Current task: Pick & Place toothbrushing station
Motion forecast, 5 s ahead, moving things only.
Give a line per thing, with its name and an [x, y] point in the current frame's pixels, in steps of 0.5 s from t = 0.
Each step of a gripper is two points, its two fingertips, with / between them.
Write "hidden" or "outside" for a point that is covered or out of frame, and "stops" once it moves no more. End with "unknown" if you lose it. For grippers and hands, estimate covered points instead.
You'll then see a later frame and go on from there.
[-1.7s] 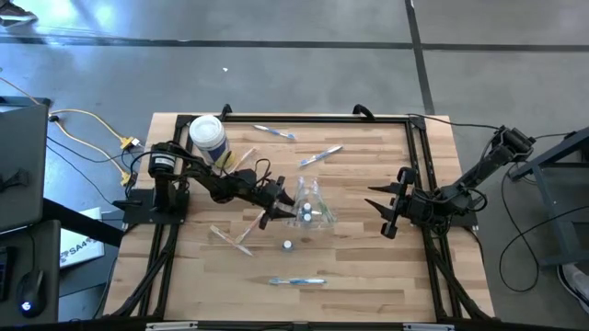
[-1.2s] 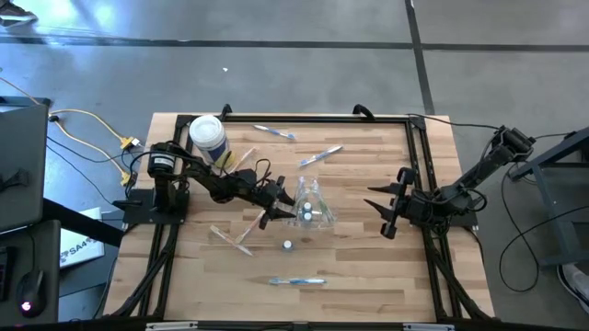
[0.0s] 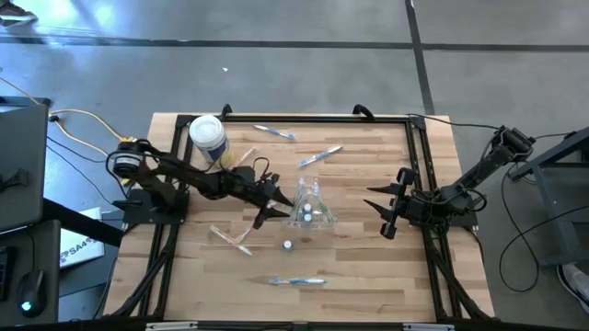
pink wrapped toothbrush: [232, 241] [232, 241] [232, 241] [232, 241] [232, 241] [232, 241] [233, 239] [235, 228] [235, 221] [246, 208] [265, 207]
pink wrapped toothbrush: [255, 222] [255, 222] [255, 222] [255, 222] [255, 222] [255, 222] [256, 220] [260, 208] stops
robot's left gripper: [293, 207]/[290, 216] [274, 209]/[271, 219] [253, 230]/[251, 239] [225, 239]/[225, 248] [227, 229]/[226, 239] [222, 232]/[221, 242] [221, 232]/[221, 239] [219, 235]/[219, 236] [216, 225]/[216, 225] [233, 200]/[233, 200] [255, 181]/[255, 181]

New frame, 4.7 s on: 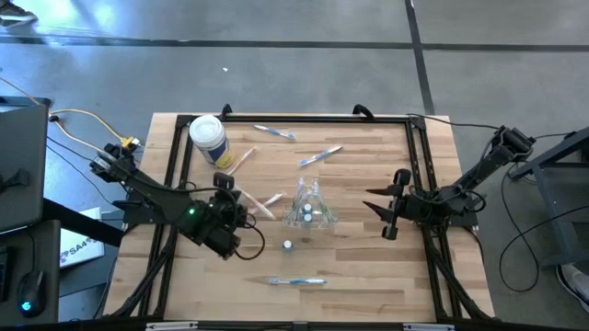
pink wrapped toothbrush: [253, 201] [273, 211] [292, 220] [306, 226] [311, 226] [316, 226] [322, 220] [326, 219] [327, 218] [325, 216] [325, 214]
robot's left gripper: [241, 191]/[241, 191] [268, 186]/[268, 186] [290, 207]/[290, 207] [306, 206]/[306, 206] [314, 213]/[314, 213] [318, 212]/[318, 212] [322, 208]/[322, 208] [328, 209]/[328, 209] [329, 205]/[329, 205] stops
robot's right gripper: [363, 201]/[365, 192] [363, 200]/[363, 191] [353, 194]/[352, 185] [343, 204]/[338, 189] [334, 198]/[329, 186] [327, 206]/[321, 193] [328, 208]/[322, 195] [328, 210]/[321, 197] [326, 208]/[323, 201] stops

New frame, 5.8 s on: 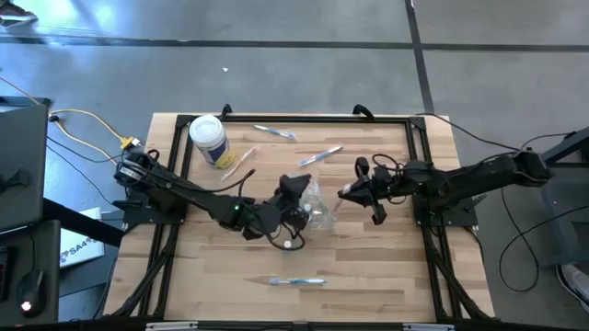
pink wrapped toothbrush: [338, 204] [342, 201] [347, 199] [344, 206] [332, 208] [325, 209] [322, 210] [325, 210] [330, 210] [335, 210] [337, 209]
robot's left gripper: [311, 176]/[310, 180] [287, 167]/[287, 176] [264, 162]/[264, 172] [262, 170]/[261, 179] [263, 176]/[262, 185] [267, 182]/[265, 190] [270, 184]/[269, 193] stops
robot's right gripper: [338, 195]/[338, 194] [355, 186]/[355, 185] [355, 185]/[355, 185] [348, 199]/[348, 199] [335, 201]/[335, 201] [326, 201]/[326, 200] [322, 203]/[322, 202] [322, 207]/[323, 201] [322, 208]/[324, 197] [325, 204]/[328, 190] [323, 199]/[326, 183]

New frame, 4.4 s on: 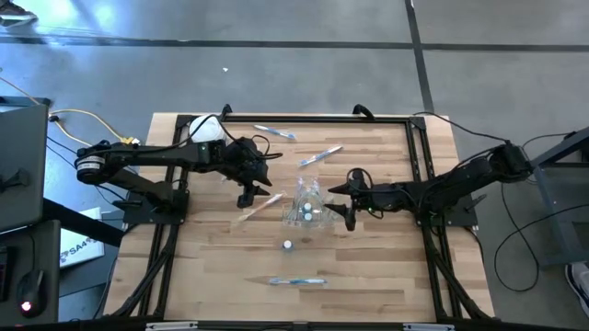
robot's right gripper: [325, 204]/[328, 191] [324, 198]/[328, 184] [321, 201]/[323, 185] [329, 193]/[331, 176] [354, 161]/[362, 145] [348, 140]/[357, 128] [342, 132]/[350, 120] [339, 146]/[344, 134] [334, 153]/[335, 139] stops

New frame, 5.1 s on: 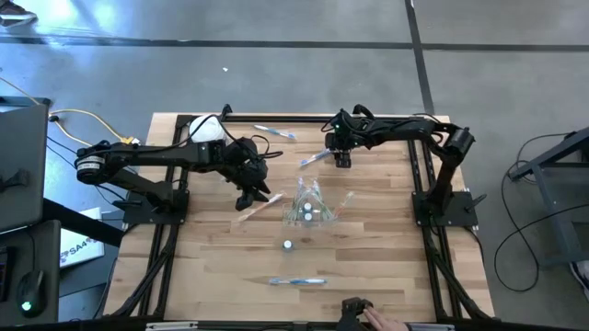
blue wrapped toothbrush: [320, 156] [320, 156] [320, 156] [321, 156] [322, 156] [324, 156] [329, 142] [342, 131] [337, 154] [327, 185] [318, 191]
black handheld device: [353, 314] [354, 315] [356, 317] [357, 319] [360, 323] [362, 326] hidden hidden hidden hidden hidden
robot's left gripper: [270, 193]/[268, 201] [270, 193]/[268, 200] [270, 193]/[268, 200] [270, 193]/[268, 201] [269, 193]/[268, 201] [269, 193]/[268, 201] [271, 192]/[270, 200] [278, 186]/[277, 194] [271, 169]/[267, 180] [291, 175]/[286, 185] [304, 181]/[300, 192]
robot's right gripper: [333, 153]/[334, 139] [332, 154]/[333, 140] [335, 157]/[336, 144] [339, 161]/[340, 151] [340, 161]/[340, 160] [342, 160]/[342, 160] [347, 149]/[347, 148] [356, 140]/[357, 139] [344, 163]/[344, 162] [328, 189]/[328, 188] [314, 190]/[314, 189]

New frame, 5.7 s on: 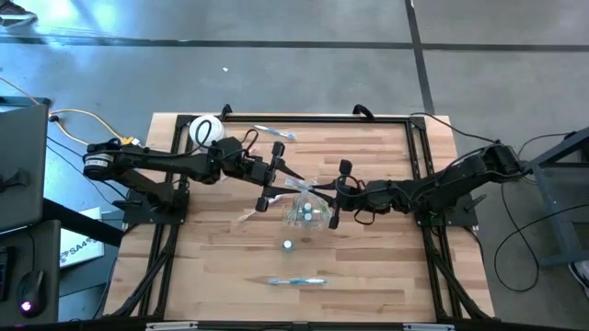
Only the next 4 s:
blue wrapped toothbrush: [310, 189] [309, 189] [309, 189] [307, 186] [301, 187] [288, 196] stops
robot's left gripper: [305, 180]/[302, 192] [305, 180]/[302, 191] [305, 181]/[302, 191] [303, 185]/[303, 186] [302, 186]/[302, 187] [284, 194]/[283, 196] [289, 198]/[289, 199] [296, 196]/[296, 197] [291, 193]/[291, 194]
robot's right gripper: [309, 189]/[310, 188] [309, 189]/[310, 188] [309, 189]/[310, 188] [310, 189]/[311, 184] [325, 192]/[335, 176] [353, 178]/[366, 166] [363, 181]/[371, 167] [360, 181]/[368, 168] [358, 185]/[365, 171]

